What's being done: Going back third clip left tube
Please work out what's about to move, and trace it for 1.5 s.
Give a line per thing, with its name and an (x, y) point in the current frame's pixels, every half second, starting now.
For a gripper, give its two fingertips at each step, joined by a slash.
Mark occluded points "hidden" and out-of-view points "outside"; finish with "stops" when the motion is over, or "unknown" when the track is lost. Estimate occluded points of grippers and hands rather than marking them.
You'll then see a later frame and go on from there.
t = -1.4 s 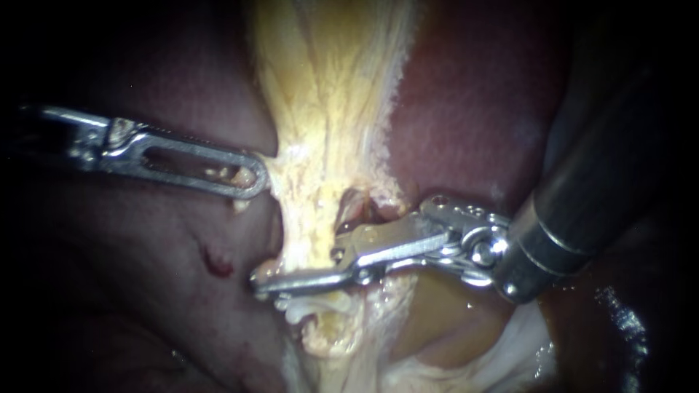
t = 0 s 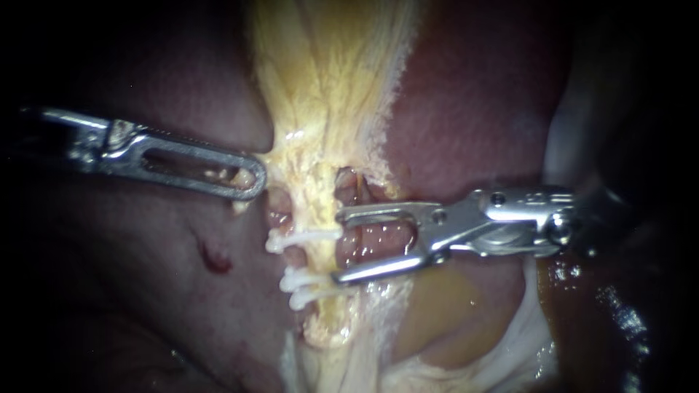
white surgical clip: (304, 238) (304, 238) (318, 237) (332, 230)
white surgical clip: (313, 279) (314, 279) (323, 279) (331, 277)
pale yellow duct: (319, 247) (319, 247) (330, 246) (344, 243)
left gripper: (265, 178)/(260, 182) (266, 179)/(261, 183) (298, 186)/(292, 191) (332, 184)/(324, 189)
right gripper: (340, 215)/(333, 279) (402, 192)/(406, 262) (428, 182)/(435, 254) (428, 185)/(436, 257)

